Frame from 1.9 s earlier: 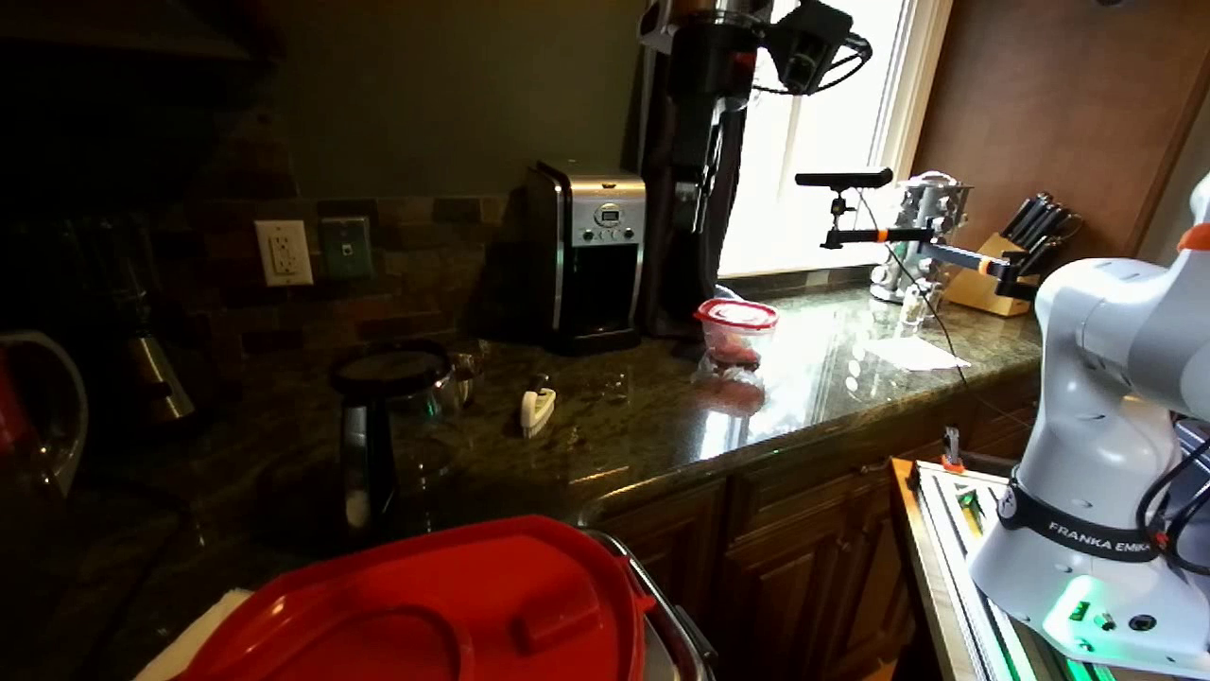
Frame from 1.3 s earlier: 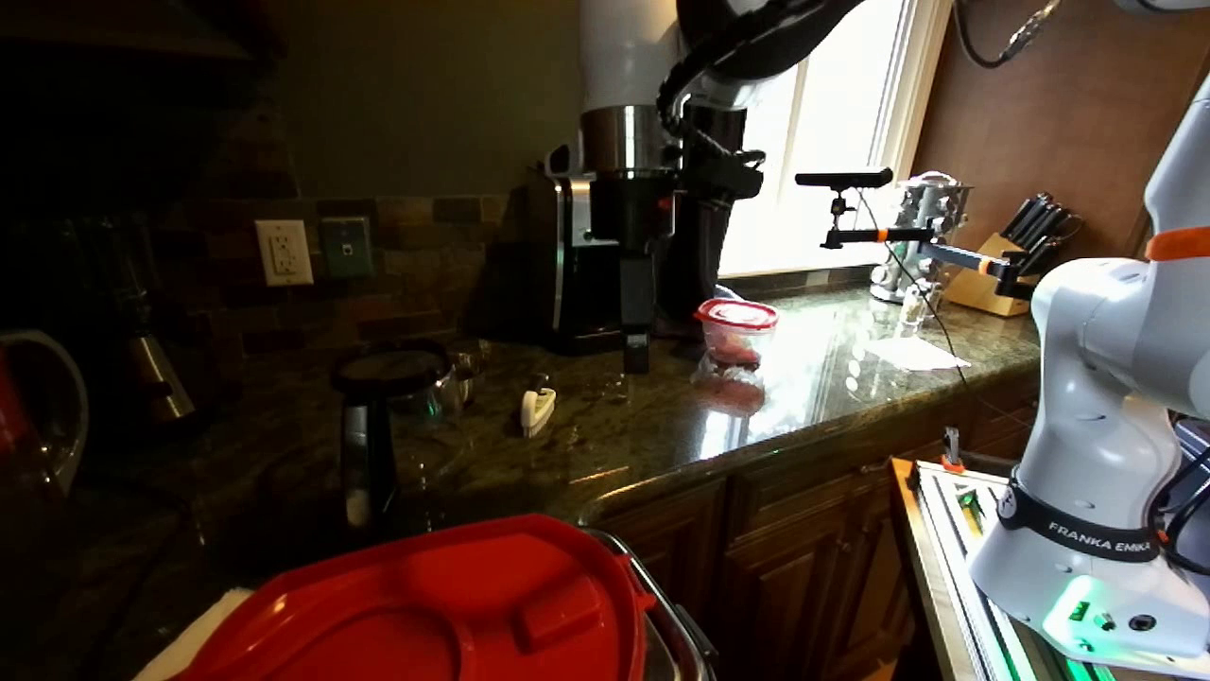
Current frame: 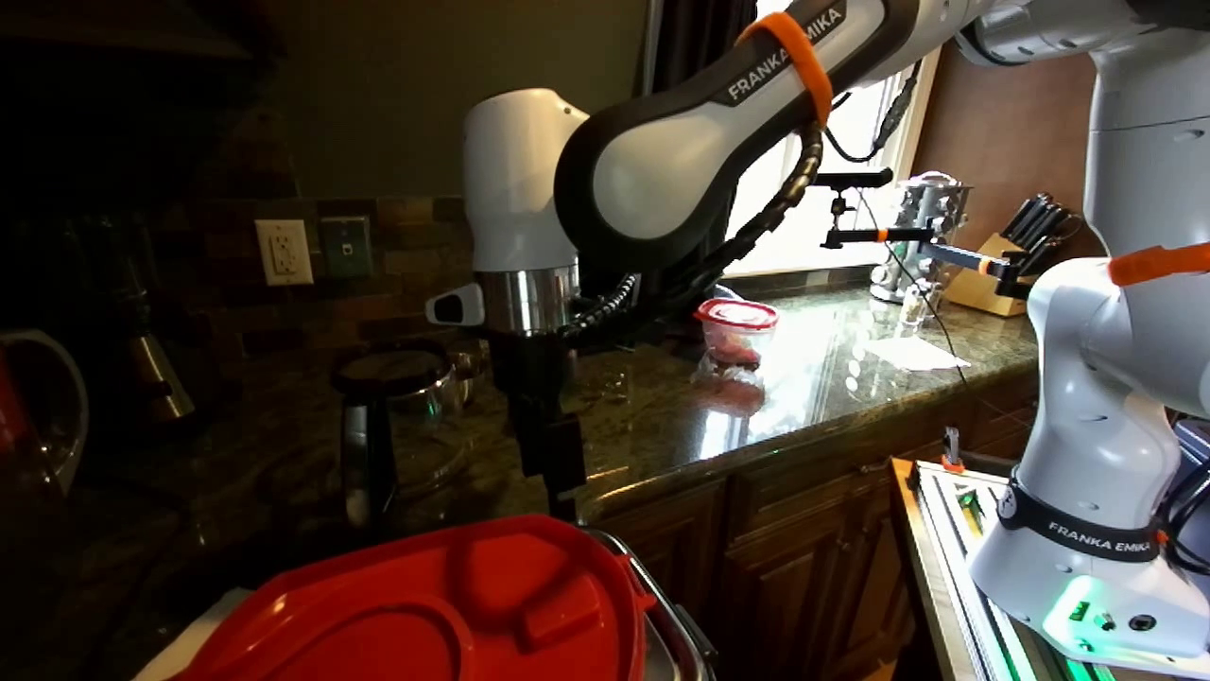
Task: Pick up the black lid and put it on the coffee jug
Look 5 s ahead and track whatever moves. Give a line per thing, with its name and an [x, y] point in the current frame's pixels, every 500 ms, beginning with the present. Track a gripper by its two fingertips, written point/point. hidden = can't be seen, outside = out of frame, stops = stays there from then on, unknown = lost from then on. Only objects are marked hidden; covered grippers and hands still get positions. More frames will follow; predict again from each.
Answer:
black lid: hidden hidden hidden hidden hidden hidden hidden hidden [374, 496] [354, 419] [338, 377]
gripper: [535, 472]/[563, 515] [509, 503]/[539, 552] [471, 531]/[504, 591] [474, 526]/[502, 584] [476, 540]/[498, 588] [473, 544]/[494, 588] [472, 553]/[482, 574] [468, 571]/[481, 592] [468, 493]/[477, 515] [455, 416]/[448, 437] [472, 396]/[457, 416]

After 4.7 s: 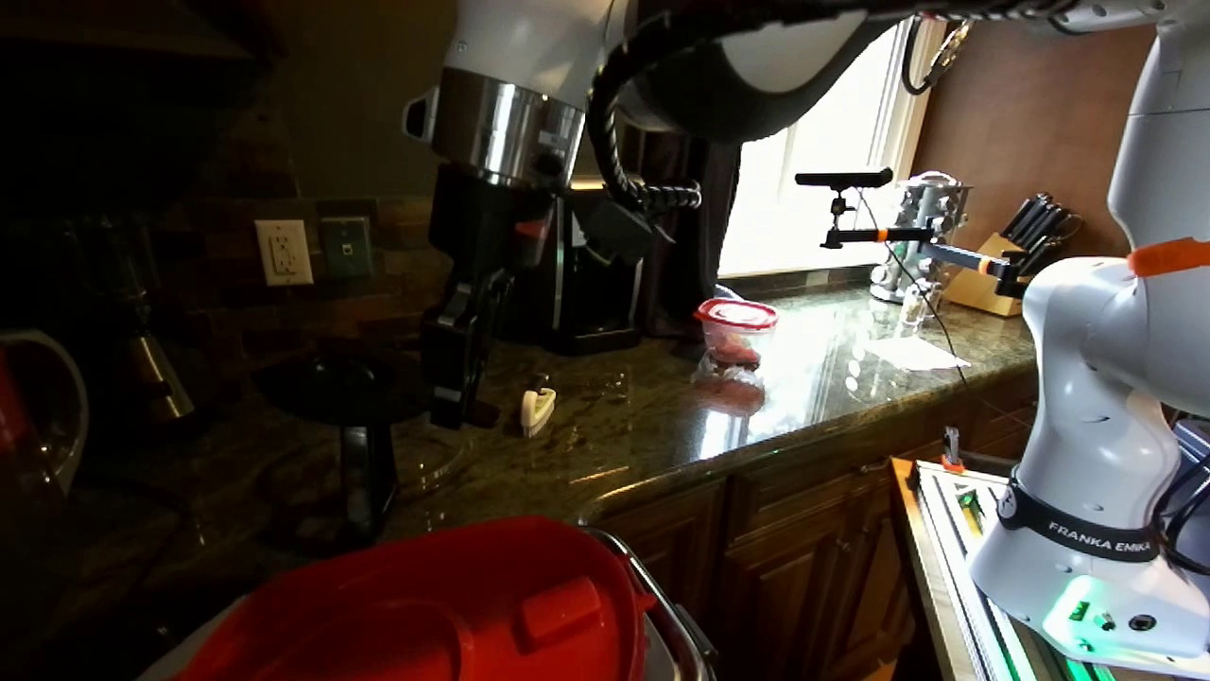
black lid: [344, 384] [335, 373] [327, 274] [389, 236] [417, 249] [398, 289] [405, 291] [411, 295] [412, 306] [414, 317] [389, 346]
gripper: [460, 399]/[447, 418] [462, 395]/[445, 413] [418, 313]/[384, 317] [469, 286]/[436, 286] [478, 295]/[444, 295] [430, 331]/[390, 324] [427, 330]/[389, 322] [432, 305]/[401, 297] [436, 307]/[406, 302] [428, 329]/[399, 324] [400, 369]/[368, 364]

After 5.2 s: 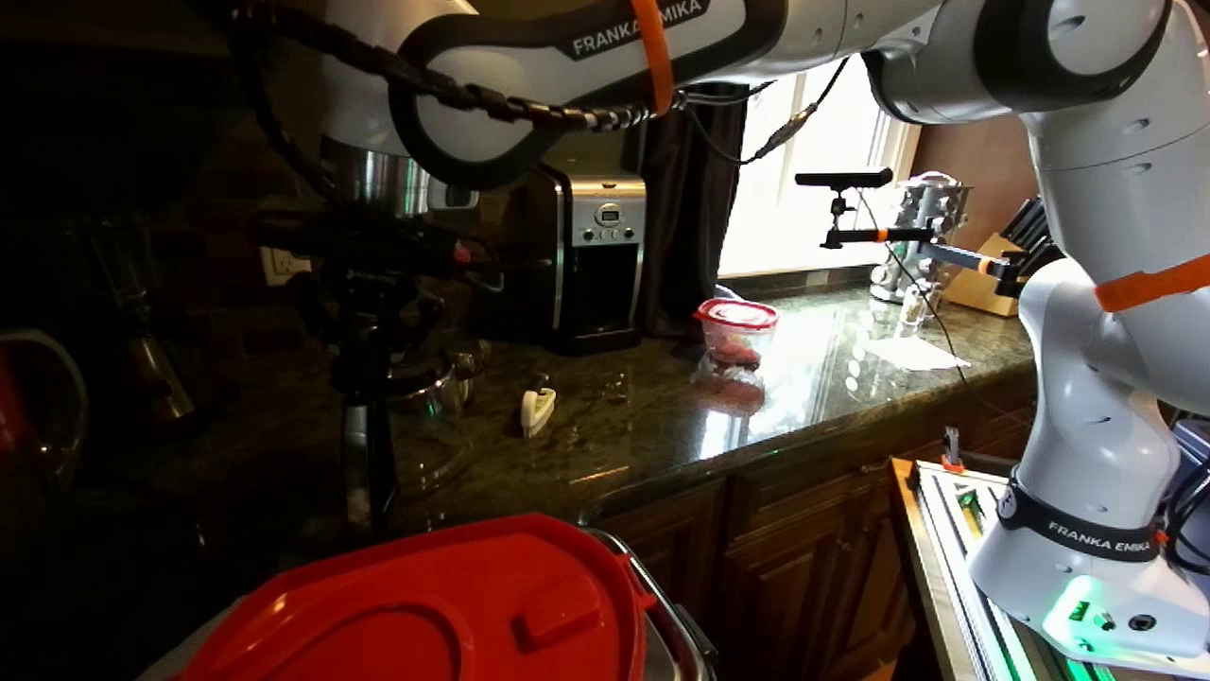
gripper: [386, 374]/[353, 370] [383, 360]/[350, 355] [393, 349]/[361, 344] [405, 365]/[374, 363] [380, 377]/[349, 374] [370, 377]/[339, 374] [373, 378]/[343, 373] [370, 371]/[340, 367] [409, 370]/[379, 370] stops

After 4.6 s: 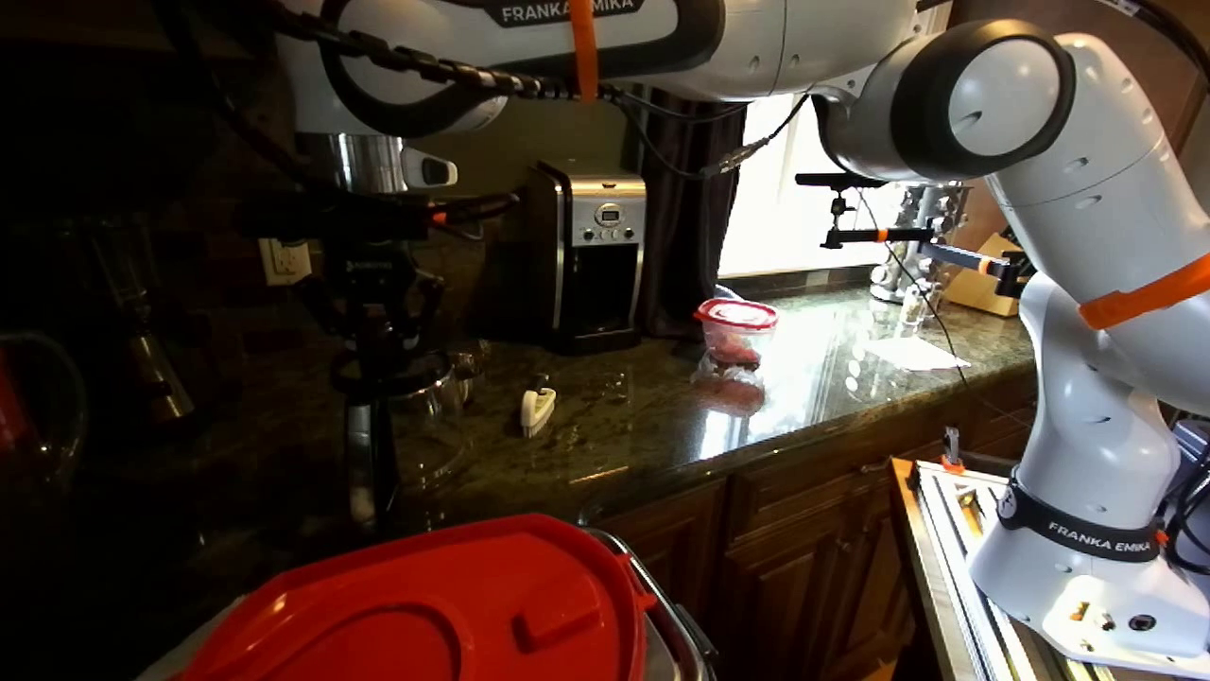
gripper: [406, 365]/[374, 366] [401, 372]/[370, 374] [390, 375]/[359, 376] [379, 376]/[349, 375] [375, 377]/[345, 375] [376, 377]/[346, 374] [390, 374]/[331, 368] [400, 369]/[319, 360] [373, 363]/[289, 349] [378, 354]/[294, 340] [417, 357]/[337, 353]

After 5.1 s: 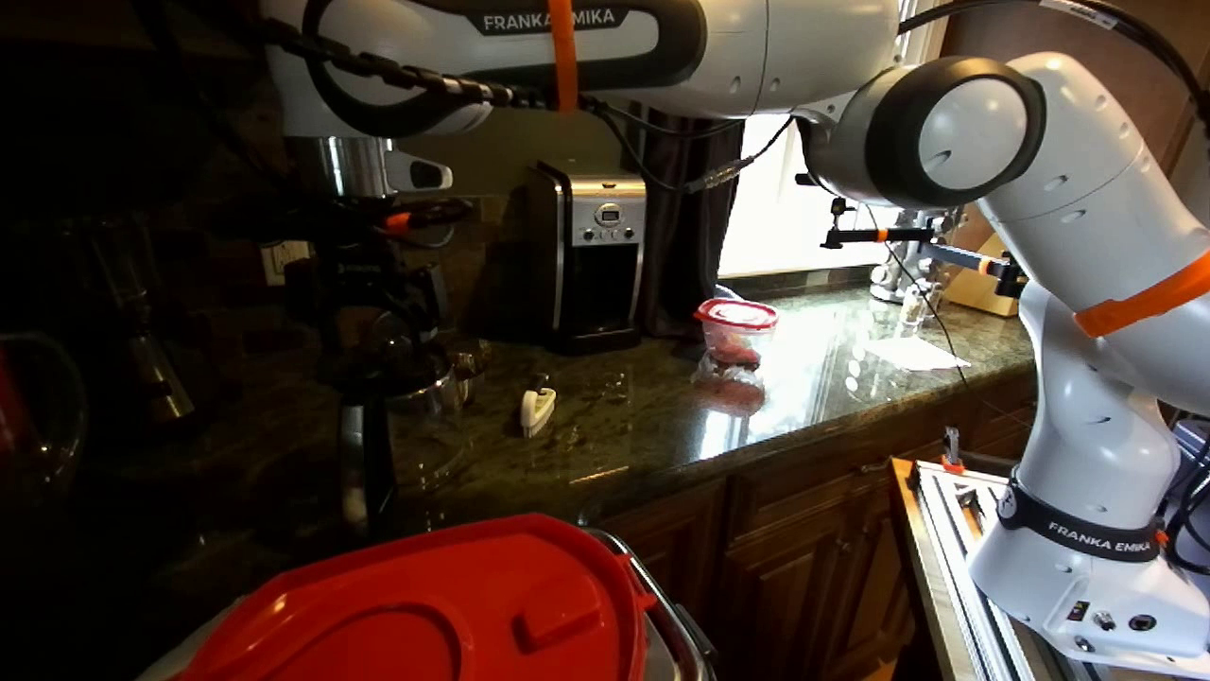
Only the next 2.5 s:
gripper: [421, 358]/[342, 355] [451, 359]/[374, 364] [467, 360]/[391, 368] [478, 364]/[406, 374] [466, 355]/[392, 362] [421, 327]/[336, 321]

